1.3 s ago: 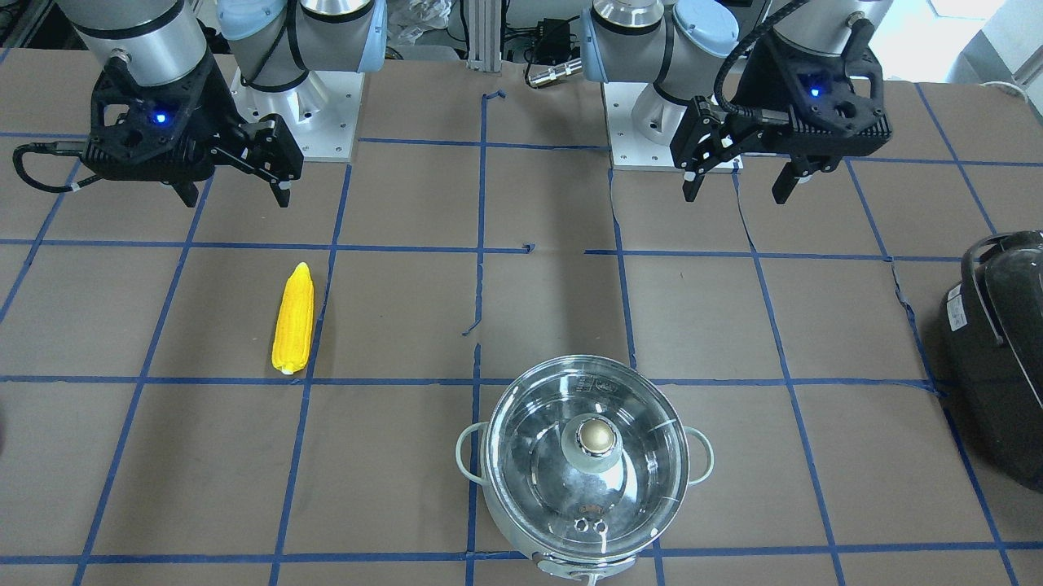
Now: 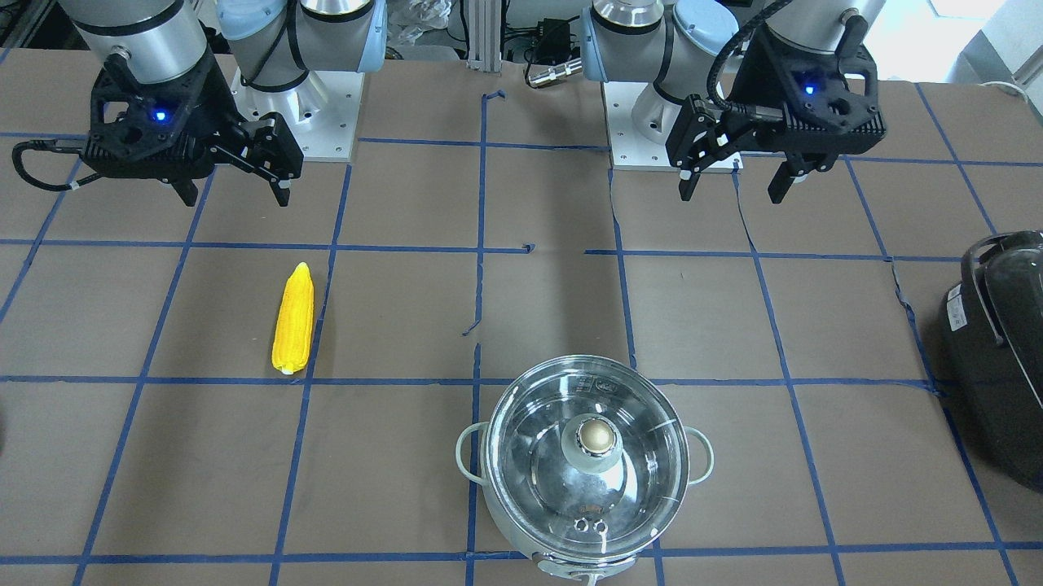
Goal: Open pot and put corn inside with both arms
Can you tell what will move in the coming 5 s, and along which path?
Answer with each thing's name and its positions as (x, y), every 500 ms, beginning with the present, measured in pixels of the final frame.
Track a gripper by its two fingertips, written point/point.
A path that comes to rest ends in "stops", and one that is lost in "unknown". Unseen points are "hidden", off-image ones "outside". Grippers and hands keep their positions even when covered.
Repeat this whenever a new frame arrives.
glass pot lid: (587, 453) (587, 453) (587, 453) (587, 453) (587, 453) (587, 453) (587, 453) (587, 453) (637, 450) (689, 447) (766, 440)
robot's left gripper: (768, 199)/(686, 196) (767, 200)/(685, 198) (767, 201)/(685, 199) (740, 247)/(661, 247) (651, 371)/(575, 371) (633, 429)/(560, 430) (627, 439)/(558, 441) (610, 443)/(570, 445) (619, 432)/(577, 433) (691, 426)/(648, 429) (816, 426)/(774, 426)
robot's right gripper: (283, 201)/(198, 201) (283, 201)/(198, 200) (283, 201)/(197, 201) (283, 202)/(199, 202) (281, 213)/(198, 212) (261, 280)/(184, 276) (294, 272)/(229, 269) (315, 277)/(255, 276) (321, 292)/(263, 296) (323, 316)/(267, 320) (306, 328)/(279, 330)

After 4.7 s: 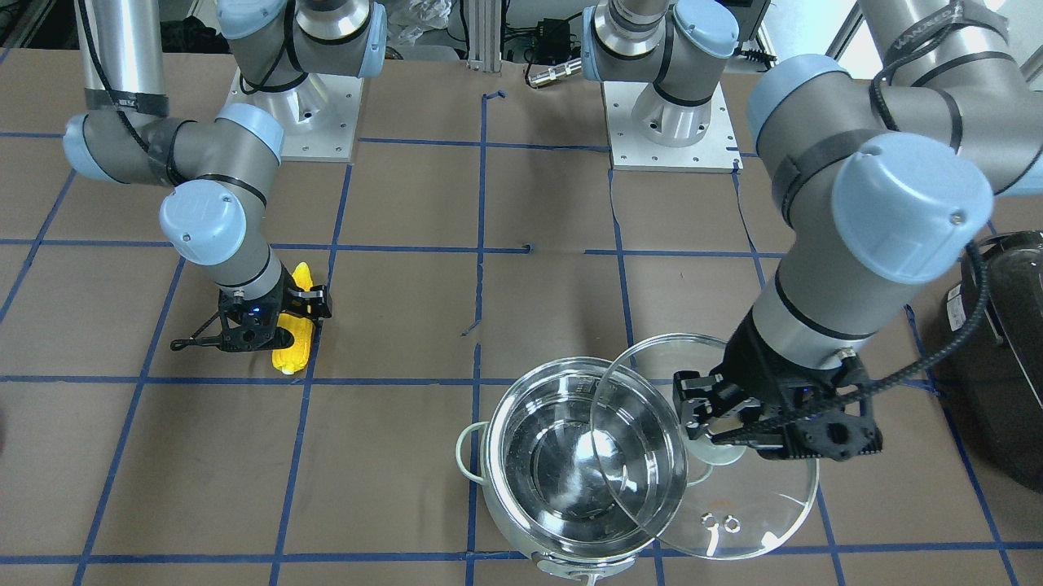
yellow corn cob: (293, 319) (283, 344) (319, 374) (453, 414) (554, 442) (562, 453) (570, 463) stops
glass pot lid: (706, 446) (792, 437) (849, 436) (839, 448) (827, 447) (820, 444) (813, 441) stops
robot's left gripper: (732, 428)/(688, 431) (845, 423)/(805, 423) (877, 428)/(841, 428) (859, 438)/(827, 440) (850, 438)/(818, 440) (838, 432)/(806, 432) (836, 428)/(803, 427) (853, 421)/(797, 420) (831, 380)/(763, 376) (802, 292)/(721, 289) (761, 225)/(677, 223)
robot's right gripper: (320, 320)/(270, 323) (300, 339)/(272, 340) (325, 370)/(291, 367) (482, 419)/(452, 416) (558, 436)/(530, 438) (575, 438)/(544, 445) (595, 424)/(522, 441) (491, 403)/(410, 411) (323, 330)/(244, 325) (259, 242)/(181, 236) (255, 217)/(173, 209)

